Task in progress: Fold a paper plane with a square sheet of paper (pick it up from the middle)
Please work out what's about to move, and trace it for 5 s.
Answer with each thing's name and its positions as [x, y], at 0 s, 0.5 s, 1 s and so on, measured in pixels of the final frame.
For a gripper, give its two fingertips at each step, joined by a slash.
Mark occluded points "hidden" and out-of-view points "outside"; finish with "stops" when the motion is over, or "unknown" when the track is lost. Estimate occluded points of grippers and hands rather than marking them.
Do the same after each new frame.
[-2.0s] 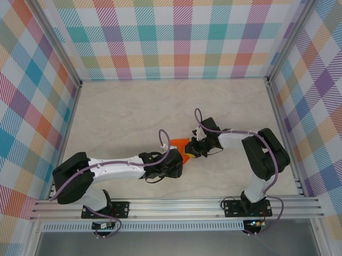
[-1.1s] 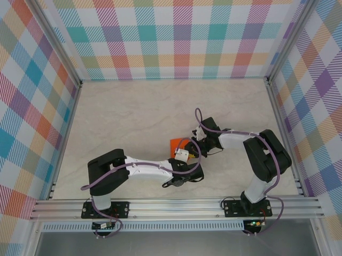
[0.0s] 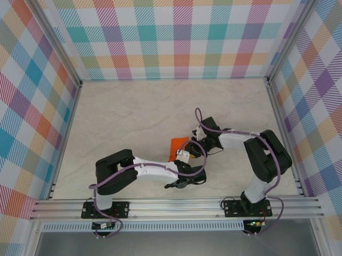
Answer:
robot's left gripper: [171, 166]/[178, 168] [171, 165]/[177, 167] [171, 164]/[176, 166] [171, 164]/[174, 165] stops
robot's right gripper: [183, 154]/[184, 155] [182, 152]/[183, 153] [183, 153]/[183, 153] [183, 153]/[184, 154] [183, 149]/[187, 151] [184, 147]/[187, 149] [174, 153]/[177, 154] [174, 152]/[175, 152] stops

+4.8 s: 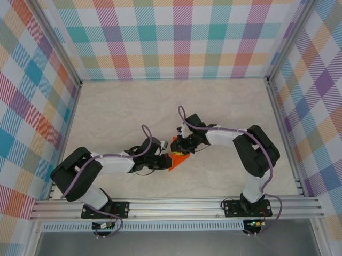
robot's right gripper: [171, 152]/[173, 153] [171, 152]/[173, 153] [171, 152]/[173, 153] [172, 152]/[174, 153] [172, 152]/[175, 152] [175, 150]/[177, 151] [174, 151]/[176, 152] [172, 151]/[175, 152] [172, 152]/[175, 153] [172, 151]/[175, 152] [173, 145]/[176, 146]

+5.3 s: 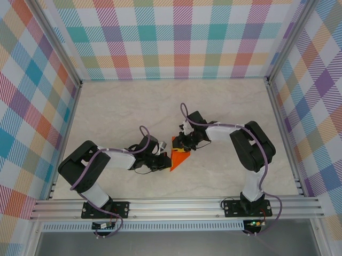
robot's left gripper: [172, 165]/[172, 165] [172, 165]/[172, 165] [168, 166]/[171, 165] [170, 157]/[172, 156] [174, 162]/[175, 161] [171, 166]/[172, 165] [170, 166]/[171, 165] [176, 162]/[177, 162] [172, 168]/[173, 168] [167, 175]/[168, 174] [176, 159]/[177, 159]

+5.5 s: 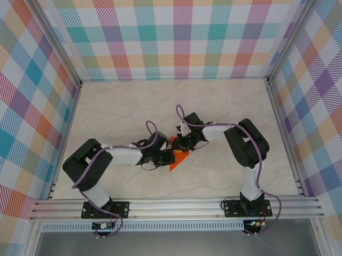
robot's left gripper: [174, 162]/[174, 162] [174, 162]/[174, 162] [174, 162]/[174, 162] [174, 162]/[174, 162] [174, 161]/[174, 161] [174, 161]/[174, 161] [173, 162]/[173, 162] [170, 166]/[170, 166] stops
robot's right gripper: [171, 151]/[173, 151] [178, 139]/[180, 139] [173, 155]/[174, 155] [175, 150]/[176, 150] [177, 145]/[178, 145] [182, 135]/[183, 136] [184, 132]/[186, 133] [185, 138]/[187, 139] [174, 152]/[175, 153] [173, 154]/[174, 155] [169, 153]/[171, 154]

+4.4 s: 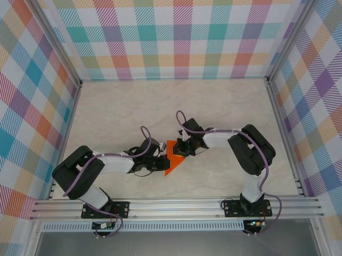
robot's left gripper: [170, 167]/[170, 167] [170, 167]/[170, 167] [167, 169]/[168, 169] [167, 174]/[169, 174] [163, 179]/[164, 179] [158, 164]/[161, 163] [158, 162]/[165, 161] stops
robot's right gripper: [173, 154]/[174, 155] [171, 154]/[173, 154] [169, 156]/[170, 156] [169, 156]/[170, 156] [169, 156]/[170, 157] [171, 153]/[176, 153] [181, 153]/[188, 155] [179, 155]/[186, 157] [178, 156]/[185, 158] [177, 155]/[183, 157] [179, 153]/[186, 156]

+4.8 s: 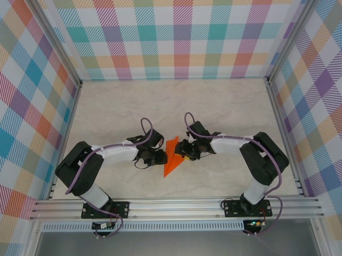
robot's right gripper: [176, 153]/[182, 156] [179, 154]/[186, 157] [178, 155]/[184, 157] [177, 155]/[184, 158] [178, 155]/[184, 157] [178, 156]/[184, 158] [178, 157]/[184, 159] [177, 156]/[184, 159] [170, 154]/[177, 157] stops

